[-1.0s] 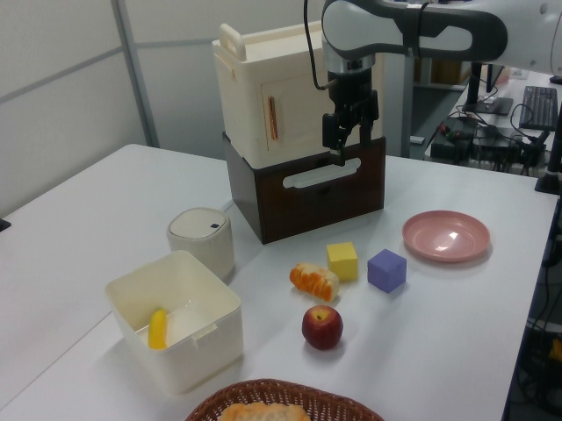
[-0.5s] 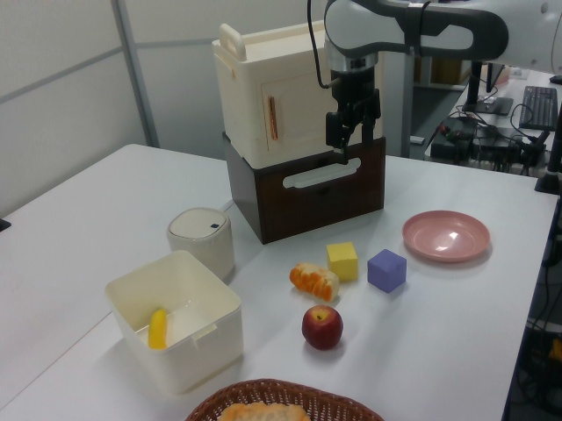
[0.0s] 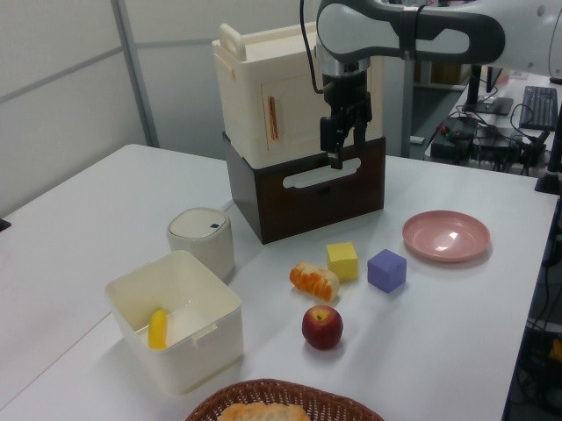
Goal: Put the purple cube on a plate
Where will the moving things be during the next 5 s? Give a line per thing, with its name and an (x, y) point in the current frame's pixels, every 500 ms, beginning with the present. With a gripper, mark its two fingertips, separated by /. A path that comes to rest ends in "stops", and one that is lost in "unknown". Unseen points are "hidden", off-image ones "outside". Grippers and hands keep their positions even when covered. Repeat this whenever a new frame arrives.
purple cube: (386, 270) (386, 270) (386, 270) (386, 270) (386, 270) (386, 270) (386, 270) (386, 270) (385, 271) (401, 239) (434, 221)
gripper: (360, 147)/(338, 167) (352, 155)/(331, 176) (342, 168)/(323, 190) (341, 173)/(324, 196) (370, 180)/(356, 205) (403, 198)/(387, 221) (403, 235)/(386, 255) (394, 252)/(376, 273) (390, 260)/(378, 274) (404, 228)/(396, 241) (435, 211)/(432, 222)

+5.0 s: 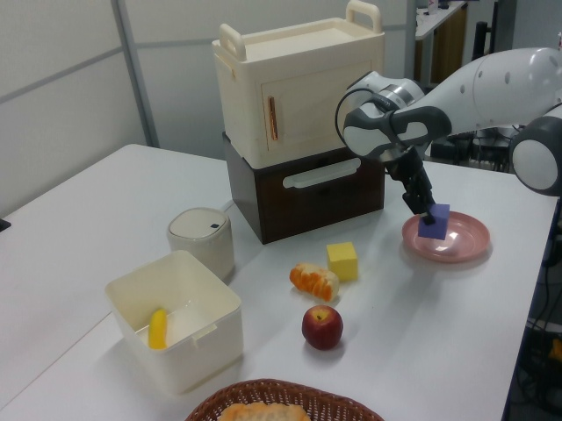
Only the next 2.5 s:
purple cube: (434, 221) (443, 232) stops
gripper: (434, 211)/(431, 223) (442, 203)/(439, 222) (419, 189)/(417, 211) (383, 170)/(377, 196) (361, 168)/(345, 190) (345, 168)/(320, 187)

